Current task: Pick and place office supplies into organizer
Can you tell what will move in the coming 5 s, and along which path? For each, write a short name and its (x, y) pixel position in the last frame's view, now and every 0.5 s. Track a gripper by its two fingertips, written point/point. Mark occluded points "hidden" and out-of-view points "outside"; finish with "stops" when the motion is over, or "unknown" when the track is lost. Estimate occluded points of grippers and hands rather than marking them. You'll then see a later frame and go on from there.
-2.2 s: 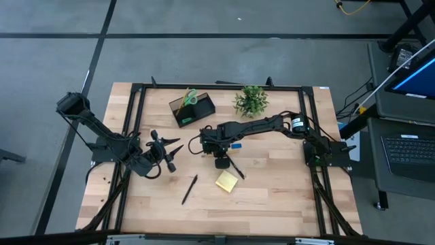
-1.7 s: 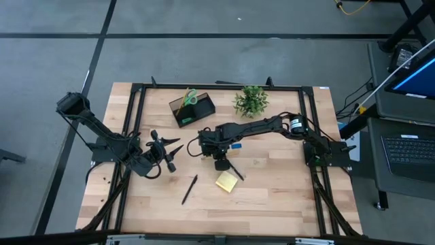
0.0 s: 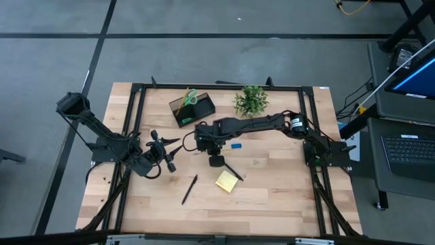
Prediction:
yellow wooden pencil: (213, 152) (207, 146) (206, 143) (205, 142) (202, 140) (199, 139) (197, 140) (194, 144) (190, 147) stops
robot's left gripper: (181, 139)/(184, 145) (181, 139)/(184, 145) (177, 135)/(180, 140) (169, 129)/(173, 134) (171, 141)/(174, 146) (182, 141)/(184, 147) (186, 140)/(187, 146) stops
robot's right gripper: (209, 154)/(209, 152) (204, 149)/(203, 147) (202, 146)/(202, 144) (200, 143)/(200, 142) (198, 142)/(198, 141) (194, 140)/(194, 139) (195, 140)/(195, 139) (195, 140)/(195, 139) (197, 140)/(197, 139) stops

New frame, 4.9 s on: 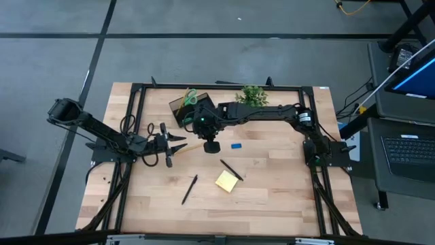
yellow wooden pencil: (188, 149) (188, 149) (188, 149) (188, 149) (188, 149) (188, 149) (188, 148) (188, 148) (187, 137) (189, 110) (186, 105)
robot's left gripper: (187, 139)/(188, 144) (187, 140)/(188, 146) (181, 145)/(182, 150) (186, 145)/(187, 150) (186, 148)/(187, 152) (186, 149)/(187, 153) (187, 150)/(187, 151) (187, 150)/(187, 151) (189, 140)/(190, 141) (192, 106)/(193, 107) (187, 93)/(188, 94)
robot's right gripper: (199, 139)/(199, 138) (200, 136)/(200, 136) (205, 130)/(205, 130) (217, 133)/(217, 132) stops

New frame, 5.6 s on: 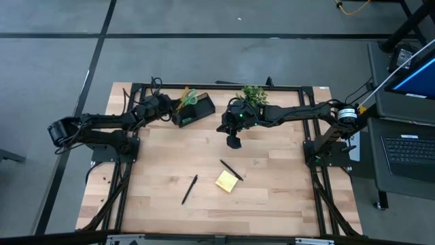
robot's left gripper: (181, 101)/(182, 102) (181, 96)/(184, 100) (187, 106)/(188, 111) (191, 135)/(191, 140) (191, 143)/(191, 149) (192, 142)/(192, 148) (191, 141)/(192, 147) (191, 141)/(192, 147) (190, 144)/(190, 150) (190, 135)/(191, 140) (193, 127)/(195, 129)
robot's right gripper: (217, 131)/(217, 130) (219, 132)/(219, 132) (226, 143)/(226, 143) (230, 142)/(230, 140) (237, 150)/(235, 143) (238, 152)/(237, 144) (238, 152)/(238, 146) (238, 151)/(238, 147) (229, 146)/(229, 142) (220, 141)/(220, 137) (218, 133)/(217, 129)

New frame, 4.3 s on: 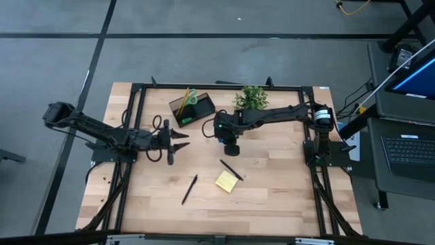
robot's left gripper: (190, 137)/(190, 143) (190, 129)/(192, 133) (204, 125)/(206, 128) (211, 127)/(213, 129) (212, 127)/(214, 129) (212, 126)/(214, 128) (212, 127)/(214, 129) (215, 127)/(216, 128) (215, 128)/(216, 128) (214, 123)/(214, 123) (201, 119)/(202, 120)
robot's right gripper: (224, 143)/(224, 139) (217, 136)/(217, 132) (218, 131)/(218, 127) (220, 131)/(220, 127) (217, 133)/(216, 129) (217, 131)/(217, 127) (215, 130)/(215, 126) (216, 130)/(215, 126) (216, 131)/(215, 126) (225, 129)/(225, 122) (225, 128)/(225, 128)

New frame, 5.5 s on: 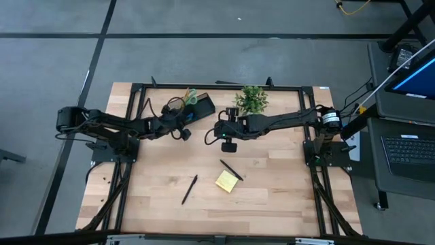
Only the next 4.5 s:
robot's left gripper: (189, 117)/(190, 117) (185, 117)/(185, 118) (185, 116)/(187, 119) (195, 116)/(197, 120) (202, 136)/(203, 140) (202, 143)/(203, 148) (204, 144)/(205, 150) stops
robot's right gripper: (222, 128)/(222, 128) (221, 128)/(221, 128) (221, 128)/(221, 128) (229, 131)/(229, 131) (245, 151)/(245, 150) (254, 158)/(254, 157) (256, 163)/(256, 157) stops

